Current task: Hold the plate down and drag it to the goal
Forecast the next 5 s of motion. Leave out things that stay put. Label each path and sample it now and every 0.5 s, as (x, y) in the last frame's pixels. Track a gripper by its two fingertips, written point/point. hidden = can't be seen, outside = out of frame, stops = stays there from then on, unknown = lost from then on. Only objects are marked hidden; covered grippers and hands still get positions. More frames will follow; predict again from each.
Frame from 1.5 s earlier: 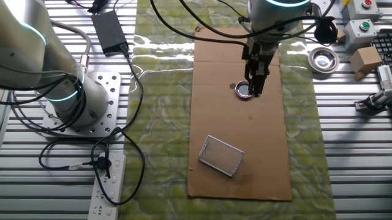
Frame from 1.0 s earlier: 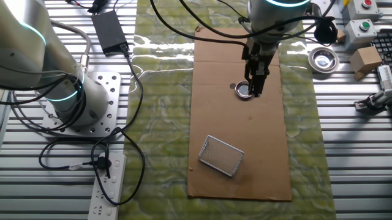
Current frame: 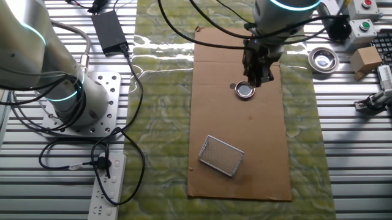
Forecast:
gripper: (246, 72)/(251, 86) (249, 84)/(249, 84) (249, 88)/(249, 88) (245, 87)/(245, 87) (245, 88)/(245, 88) (243, 90)/(243, 90) (243, 90)/(243, 90) (245, 90)/(245, 90) (245, 91)/(245, 91) (244, 92)/(244, 92) (244, 94)/(244, 94)

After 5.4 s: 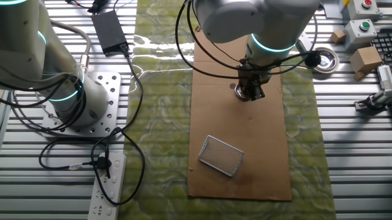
small round metal plate: (244, 91) (243, 93) (242, 95) (241, 97) (240, 99) (239, 101) stops
gripper: (244, 95)/(244, 95) (242, 97)/(242, 97) (242, 99)/(242, 99) (241, 100)/(241, 100) (240, 103)/(240, 103) (238, 105)/(238, 105) (238, 107)/(238, 107) (238, 110)/(238, 110) (240, 107)/(240, 107) stops

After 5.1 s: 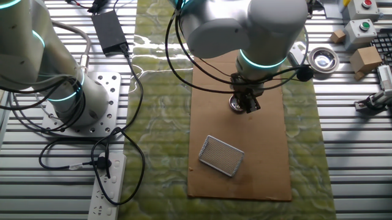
small round metal plate: (238, 104) (238, 106) (238, 108) (237, 109) (236, 111) (236, 113) stops
gripper: (240, 106)/(240, 106) (239, 110)/(239, 110) (238, 111)/(238, 111) (238, 113)/(238, 113) (236, 114)/(236, 114) (236, 116)/(236, 116) stops

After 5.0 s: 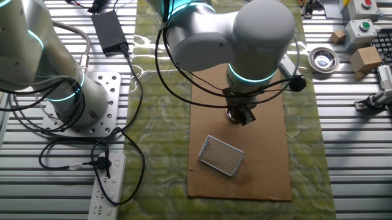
small round metal plate: (235, 114) (235, 114) (235, 114) (235, 114) (235, 114) (235, 114) (234, 117) (233, 120) (231, 123) (231, 126) (229, 128)
gripper: (235, 117)/(235, 117) (236, 117)/(236, 117) (237, 117)/(237, 117) (237, 117)/(237, 117) (237, 116)/(237, 116) (236, 118)/(236, 118) (234, 120)/(234, 120) (232, 123)/(232, 123) (231, 126)/(231, 126) (229, 129)/(229, 129) (228, 131)/(228, 131)

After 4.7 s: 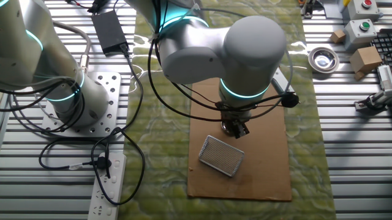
small round metal plate: (230, 126) (229, 129) (227, 132) stops
gripper: (229, 129)/(229, 129) (227, 131)/(227, 131) (226, 134)/(226, 134) (225, 136)/(225, 136) stops

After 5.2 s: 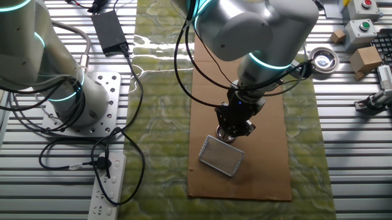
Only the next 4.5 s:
small round metal plate: (226, 134) (226, 135) (225, 136) (225, 137) (225, 137) (224, 139) (224, 140) (224, 141) stops
gripper: (225, 138)/(225, 138) (225, 138)/(225, 138) (224, 141)/(224, 141) (223, 142)/(223, 142) (223, 143)/(223, 143) (222, 144)/(222, 144) (222, 145)/(222, 145) (221, 146)/(221, 146) stops

